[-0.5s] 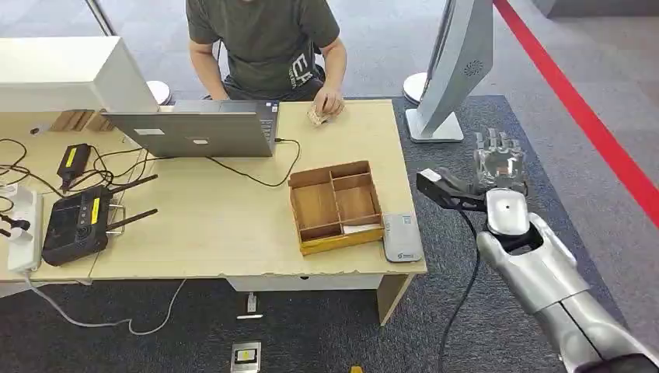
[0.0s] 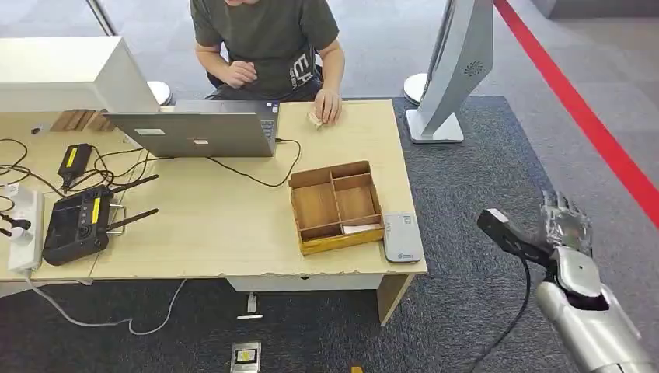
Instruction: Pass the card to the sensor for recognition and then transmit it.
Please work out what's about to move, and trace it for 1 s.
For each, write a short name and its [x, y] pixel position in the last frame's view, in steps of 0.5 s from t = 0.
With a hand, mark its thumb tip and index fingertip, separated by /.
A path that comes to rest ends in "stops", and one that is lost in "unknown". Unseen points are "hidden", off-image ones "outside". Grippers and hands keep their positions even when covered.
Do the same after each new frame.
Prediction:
five-fingered robot hand: [543, 214]/[546, 192] [556, 307]/[559, 278] outside
human hand on the left: [252, 65]/[256, 77] [244, 90]/[236, 107] [240, 93]/[232, 107]

